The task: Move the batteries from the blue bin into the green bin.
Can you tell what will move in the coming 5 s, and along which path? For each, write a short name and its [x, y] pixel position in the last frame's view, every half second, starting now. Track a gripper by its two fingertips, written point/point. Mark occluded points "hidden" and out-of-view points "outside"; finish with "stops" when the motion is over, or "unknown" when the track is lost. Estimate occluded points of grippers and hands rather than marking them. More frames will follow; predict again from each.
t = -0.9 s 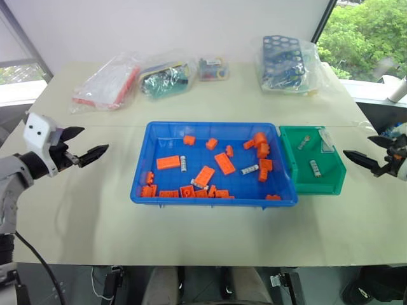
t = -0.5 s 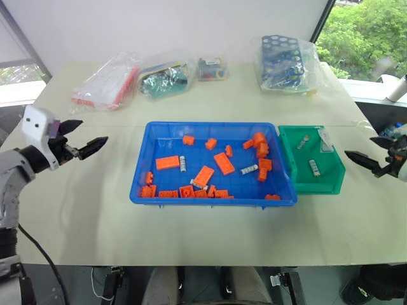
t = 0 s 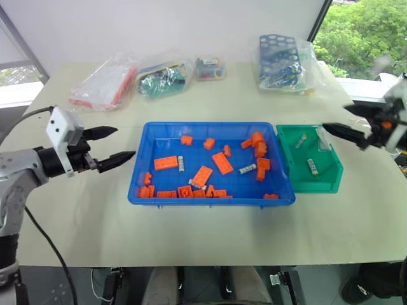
white battery: [182, 163] [182, 163] [182, 163] [180, 164] [261, 127] [300, 137] [304, 154] stops
long orange brick: [168, 163] [168, 163] [168, 163] [160, 166] [161, 169] stops
long orange brick: [204, 176] [204, 176] [204, 176] [204, 176] [204, 176] [204, 176] [204, 176] [204, 176] [204, 176] [200, 166] [197, 154]
left gripper: [118, 130]/[136, 152] [136, 140]/[147, 168] [137, 143]/[148, 171] [138, 139]/[149, 167] [151, 144]/[161, 173] [158, 141]/[166, 169] [159, 136]/[168, 165] [159, 137]/[168, 166] [158, 137]/[168, 167] [158, 134]/[168, 165] [159, 130]/[170, 161]
right gripper: [343, 107]/[322, 125] [204, 139]/[193, 159] [189, 156]/[174, 172] [182, 160]/[180, 167] [262, 127]/[259, 131] [303, 134]/[301, 136] [303, 142]/[287, 154] [253, 152]/[248, 170] [204, 162]/[209, 186] [194, 162]/[196, 173] [193, 147]/[190, 156]

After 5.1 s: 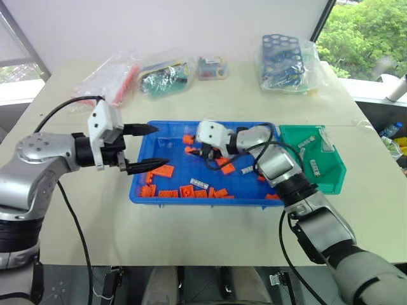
white battery: [199, 185] [199, 185] [199, 185] [220, 172] [272, 138] [304, 144] [301, 168] [301, 173] stops
white battery: [250, 169] [250, 169] hidden hidden [250, 169] [250, 169] [250, 169] [250, 169] [255, 158] [284, 125] [316, 159]
left gripper: [159, 130]/[170, 160] [165, 136]/[173, 168] [167, 140]/[174, 173] [170, 140]/[176, 173] [178, 140]/[184, 174] [182, 136]/[187, 169] [182, 133]/[187, 166] [177, 135]/[184, 169] [174, 132]/[182, 165] [171, 129]/[180, 162] [157, 126]/[166, 155]
right gripper: [193, 143]/[189, 152] [203, 154]/[200, 172] [205, 170]/[201, 186] [224, 163]/[220, 176] [276, 138]/[272, 145] [304, 131]/[298, 141] [287, 127]/[280, 148] [250, 154]/[251, 173] [247, 154]/[247, 163] [275, 118]/[273, 121] [333, 138]/[324, 149]

